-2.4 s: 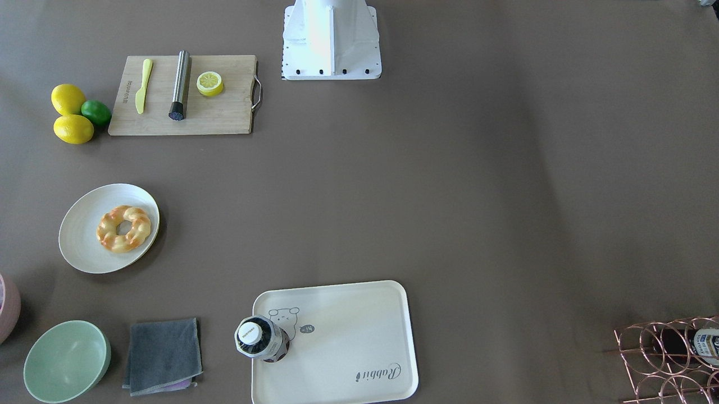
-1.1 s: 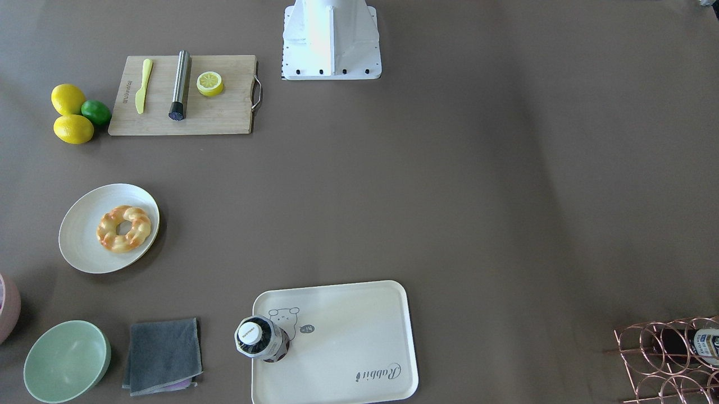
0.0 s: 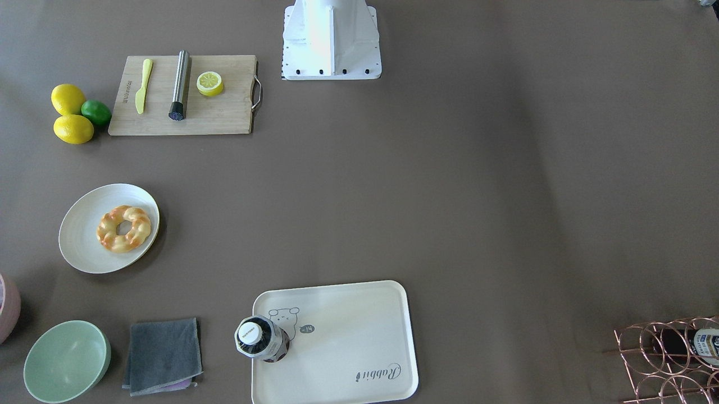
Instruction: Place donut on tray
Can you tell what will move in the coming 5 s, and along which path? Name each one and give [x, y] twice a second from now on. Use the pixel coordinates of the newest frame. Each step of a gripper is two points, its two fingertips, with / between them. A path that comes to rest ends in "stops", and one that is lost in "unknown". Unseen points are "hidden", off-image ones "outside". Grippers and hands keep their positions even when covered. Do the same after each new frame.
round white plate: [109, 228] [109, 228] [109, 228] [109, 228] [109, 228] [117, 228] [133, 227] [200, 218] [295, 203] [381, 185] [443, 153]
golden twisted donut: [124, 228] [124, 228] [124, 228] [124, 228] [124, 228] [132, 226] [150, 223] [216, 213] [308, 200] [391, 182] [452, 151]
robot's left gripper: outside outside outside outside outside outside outside outside/[700, 140] [661, 149]/[625, 136] [597, 150]/[563, 139] [569, 154]/[536, 142]
robot's right gripper: outside outside [10, 213]/outside [71, 218]/[36, 219] [76, 217]/[57, 216] [75, 217]/[73, 217] [85, 217]/[85, 217] [135, 224]/[134, 224] [237, 208]/[236, 207] [338, 159]/[337, 158] [405, 126]/[404, 125]

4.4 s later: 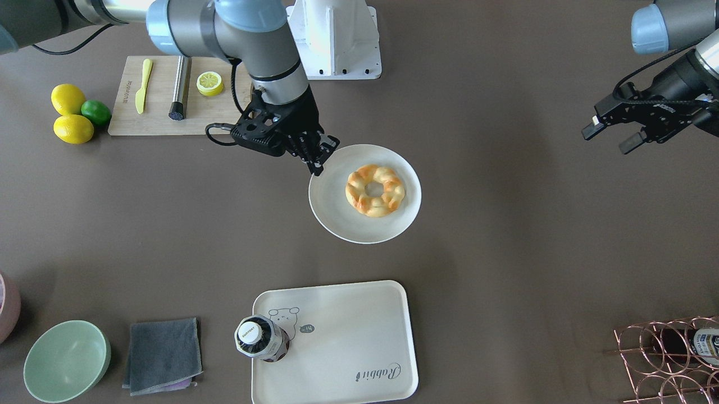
round white plate: [365, 193] [427, 162] [457, 150] [471, 147] [485, 144] [490, 143] [487, 146] [484, 150] [480, 154] [462, 189] [436, 233]
golden twisted donut: [375, 190] [436, 159] [466, 147] [479, 145] [493, 142] [497, 141] [495, 143] [492, 146] [488, 149] [469, 180] [442, 222]
robot's left gripper: [613, 149]/[579, 136] [573, 154]/[539, 143] [562, 152]/[534, 142] [540, 147]/[535, 145] [540, 146]/[534, 144] [539, 146]/[533, 144] [535, 145]/[534, 144] [535, 145]/[533, 145] [529, 152]/[528, 152] [497, 193]/[496, 193] [449, 243]/[448, 243]
robot's right gripper: [316, 174]/[315, 174] [388, 129]/[387, 129] [432, 120]/[431, 120] [436, 119]/[435, 119] [439, 117]/[438, 116] [440, 116]/[438, 115] [439, 116]/[438, 116] [449, 123]/[426, 115] [452, 118]/[406, 106] [375, 151]/[328, 139] [238, 208]/[187, 203]

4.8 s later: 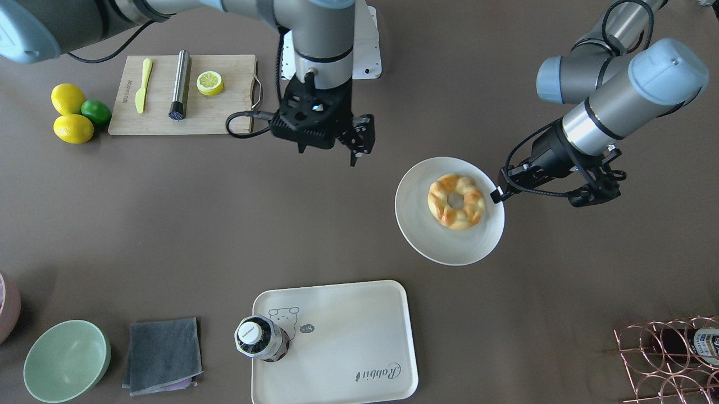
round white plate: [449, 211] [420, 257] [392, 303] [365, 345] [363, 346] stops
golden twisted donut: [456, 201] [426, 245] [395, 289] [367, 329] [365, 332] [363, 335] stops
robot's left gripper: [471, 221]/[470, 222] [437, 266]/[436, 267] [425, 293]/[425, 294] [399, 299]/[398, 300] [394, 299]/[386, 306] [443, 261]/[412, 276] [559, 220]/[526, 226] [700, 183]/[661, 181] outside outside outside
robot's right gripper: [303, 185]/[254, 177] [149, 224]/[96, 224] outside outside outside outside outside stops

